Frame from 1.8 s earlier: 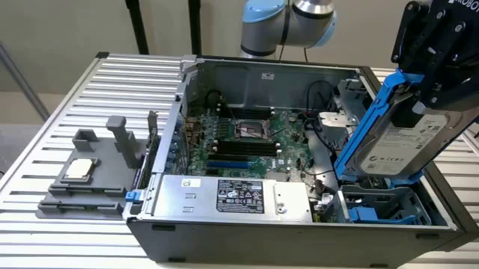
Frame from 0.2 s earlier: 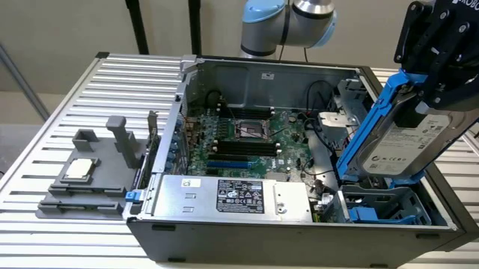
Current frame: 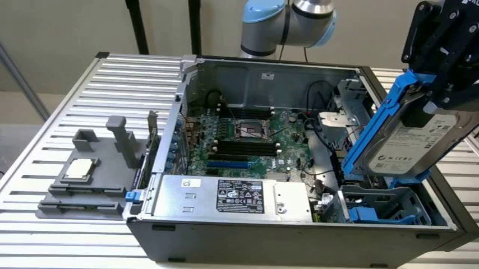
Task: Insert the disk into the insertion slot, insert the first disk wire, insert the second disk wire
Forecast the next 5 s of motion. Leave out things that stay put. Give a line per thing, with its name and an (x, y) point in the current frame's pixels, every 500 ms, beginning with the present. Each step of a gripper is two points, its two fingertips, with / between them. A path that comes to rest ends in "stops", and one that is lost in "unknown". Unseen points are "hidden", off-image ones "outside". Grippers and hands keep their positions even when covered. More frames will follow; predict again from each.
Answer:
hard disk in blue caddy: (413, 133) (416, 138) (418, 143) (418, 148) (419, 152) (418, 155) (417, 159) (415, 163) (414, 164) stops
gripper: (403, 109)/(412, 123) (409, 113)/(419, 127) (409, 124)/(419, 139) (409, 128)/(419, 144) (412, 134)/(422, 150) (410, 138)/(420, 154) (408, 141)/(418, 157) (408, 146)/(418, 162) (408, 147)/(417, 163) (405, 147)/(415, 164) (404, 147)/(413, 164)

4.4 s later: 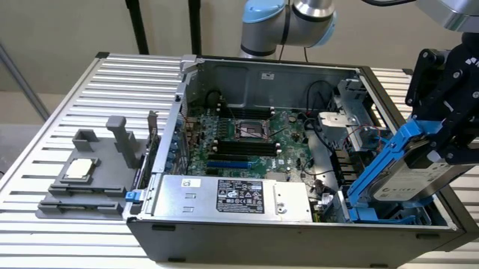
hard disk in blue caddy: (413, 164) (412, 165) (411, 165) (410, 165) (409, 166) (408, 166) (407, 166) (407, 167) (406, 168) stops
gripper: (406, 147)/(415, 164) (404, 147)/(414, 164) (403, 147)/(412, 164) (402, 148)/(411, 165) (402, 149)/(411, 165) (401, 150)/(409, 166) (401, 149)/(409, 166) (400, 150)/(409, 167) (399, 151)/(407, 168) (398, 152)/(406, 168) (396, 153)/(404, 169)

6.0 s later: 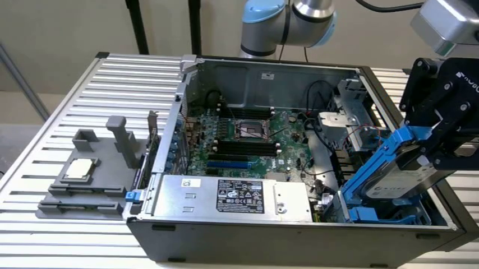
hard disk in blue caddy: (404, 166) (406, 166) (408, 166) (409, 167) (409, 168) (407, 169) (405, 171) (403, 172) (401, 172) (396, 177) (380, 199)
gripper: (399, 149)/(407, 165) (400, 149)/(409, 165) (402, 150)/(411, 166) (402, 150)/(411, 167) (402, 151)/(412, 167) (401, 153)/(410, 170) (400, 154)/(409, 171) (396, 155)/(405, 172) (394, 156)/(402, 172) stops

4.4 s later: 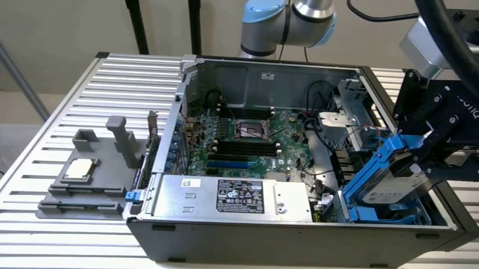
hard disk in blue caddy: (400, 173) (383, 194) (370, 211) stops
gripper: (392, 156)/(400, 172) (391, 156)/(399, 173) (390, 155)/(400, 175) (393, 154)/(403, 174) (396, 155)/(402, 169) (398, 160)/(400, 164) (398, 160)/(400, 164) (398, 160)/(400, 164) (397, 159)/(400, 163) (396, 154)/(399, 159) (403, 149)/(410, 162)

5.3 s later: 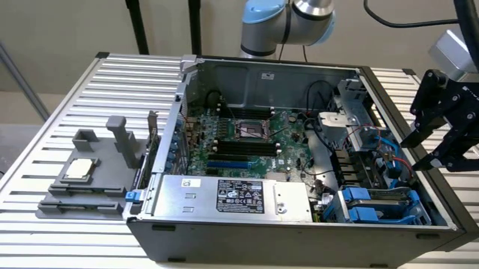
gripper: (409, 148)/(420, 167) (420, 151)/(432, 172) (421, 159)/(433, 180) (421, 169)/(434, 191) (416, 172)/(428, 194) (404, 175)/(416, 197) (391, 167)/(402, 188) (384, 158)/(397, 183) (383, 155)/(400, 186) (390, 159)/(408, 191) (398, 165)/(417, 197)

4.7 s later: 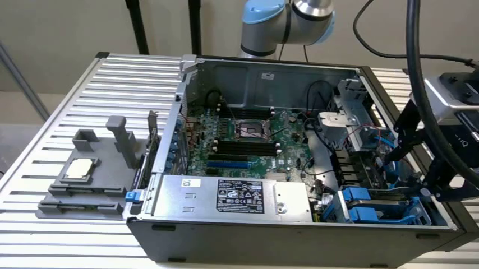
gripper: (393, 162)/(411, 194) (402, 166)/(421, 199) (407, 169)/(426, 203) (407, 171)/(426, 205) (408, 170)/(428, 204) (409, 168)/(430, 202) (410, 169)/(430, 202) (409, 173)/(428, 200) (410, 177)/(424, 199) (411, 181)/(421, 195) (413, 183)/(421, 195)

